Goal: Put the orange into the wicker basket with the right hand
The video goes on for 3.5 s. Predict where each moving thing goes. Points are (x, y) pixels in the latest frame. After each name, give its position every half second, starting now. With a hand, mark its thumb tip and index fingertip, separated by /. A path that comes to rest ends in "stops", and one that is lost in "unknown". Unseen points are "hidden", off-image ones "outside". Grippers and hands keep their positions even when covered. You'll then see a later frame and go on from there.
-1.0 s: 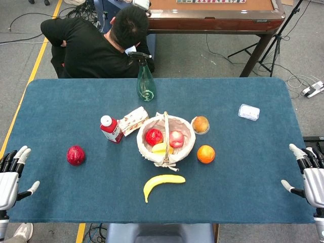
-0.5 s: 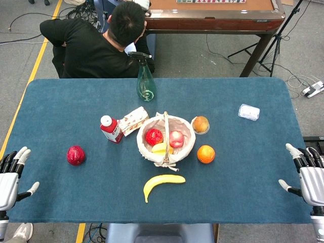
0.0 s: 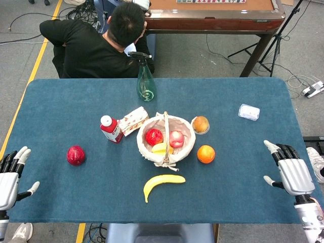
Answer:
orange: (206, 154) (206, 154) (206, 154) (206, 155) (210, 152) (203, 145) (184, 144) (177, 147)
left robot hand: (38, 183)/(29, 150) (36, 183)/(27, 150) (34, 184)/(24, 151) (32, 185)/(21, 152) (32, 185)/(21, 152) (34, 185)/(23, 152) (33, 185)/(21, 153) (31, 185)/(20, 153)
right robot hand: (265, 177)/(265, 142) (238, 171)/(232, 138) (215, 165)/(207, 135) (210, 165)/(202, 144) (213, 162)/(207, 141) (206, 155)/(199, 133) (196, 152)/(186, 124) (199, 152)/(189, 122)

